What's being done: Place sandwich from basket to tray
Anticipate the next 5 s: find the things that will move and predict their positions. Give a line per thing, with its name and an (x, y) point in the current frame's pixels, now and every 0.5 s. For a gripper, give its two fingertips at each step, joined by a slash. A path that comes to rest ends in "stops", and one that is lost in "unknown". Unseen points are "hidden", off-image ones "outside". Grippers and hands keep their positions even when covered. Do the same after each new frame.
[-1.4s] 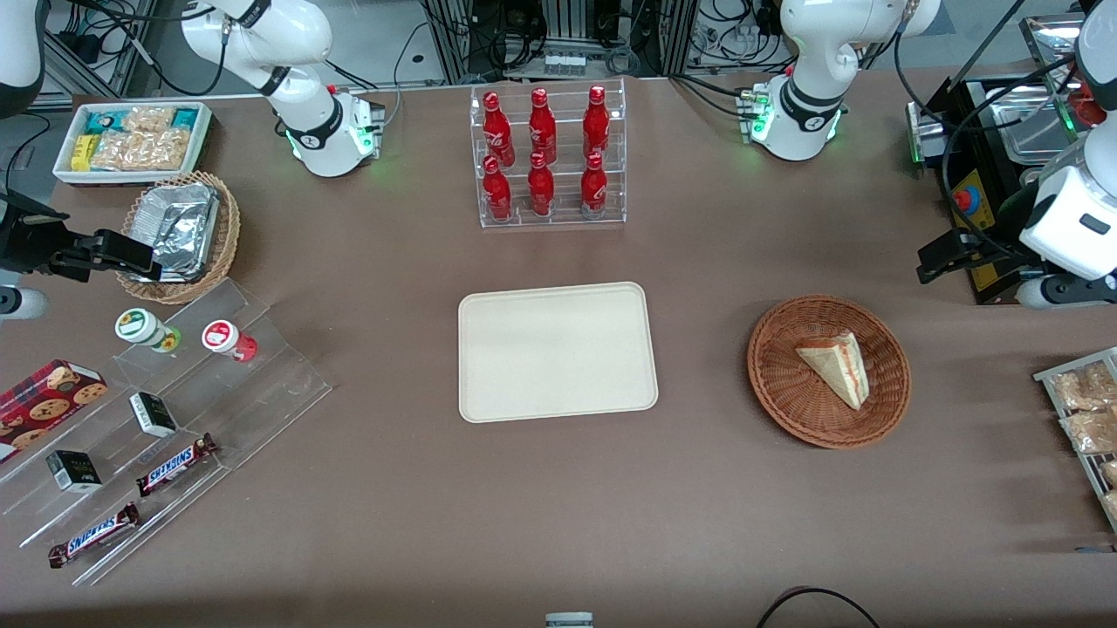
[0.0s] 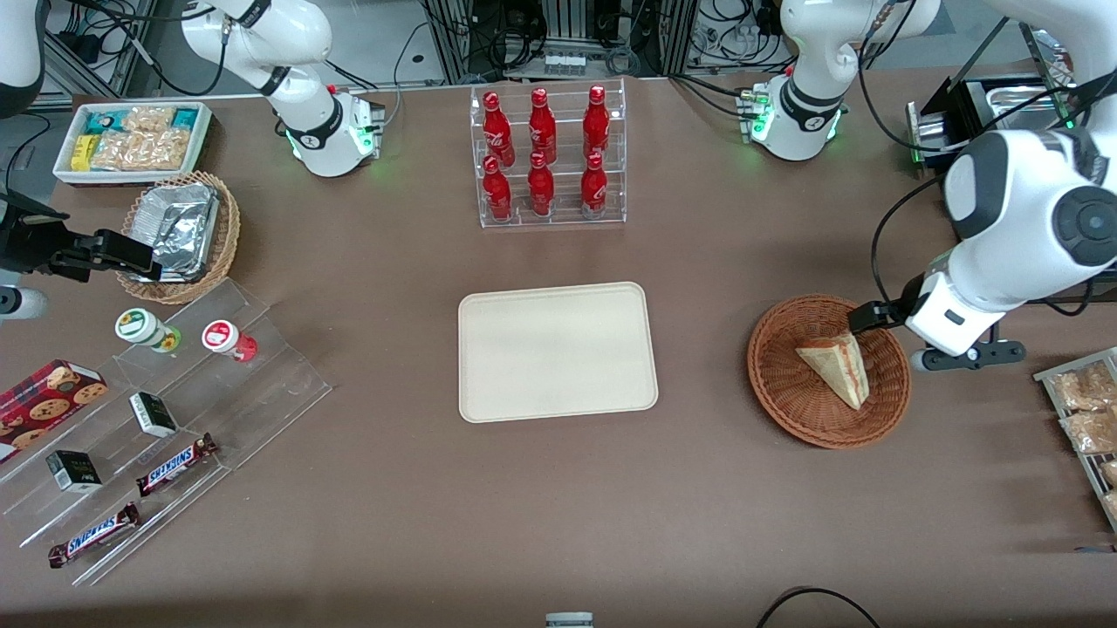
triangular sandwich: (840, 366) (840, 366) (840, 366) (840, 366) (841, 364) (843, 362) (830, 360) (751, 364) (678, 364) (606, 363) (577, 352)
gripper: (856, 329)/(912, 322) (852, 342)/(898, 321) (845, 351)/(881, 320) (835, 358)/(869, 328) (825, 369)/(857, 340) (831, 356)/(847, 342) (838, 345)/(844, 340) (751, 342)/(759, 338) (666, 345)/(675, 343) (600, 339)/(608, 338) (563, 327)/(571, 326)

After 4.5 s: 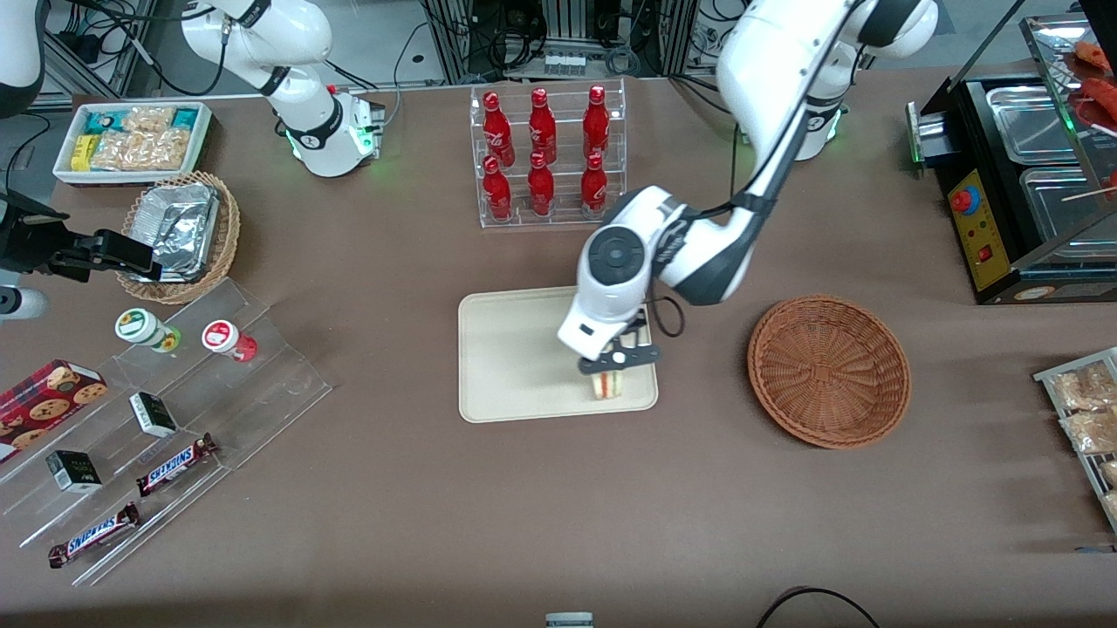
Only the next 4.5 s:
triangular sandwich: (606, 363) (577, 352) (560, 346) stops
gripper: (600, 339)/(608, 338) (563, 327)/(571, 326) (558, 325)/(565, 323) (551, 329)/(569, 325) (531, 335)/(579, 325) (592, 343)/(647, 338) (713, 359)/(772, 358) (806, 320)/(867, 324) (862, 276)/(927, 280) (919, 230)/(990, 232)

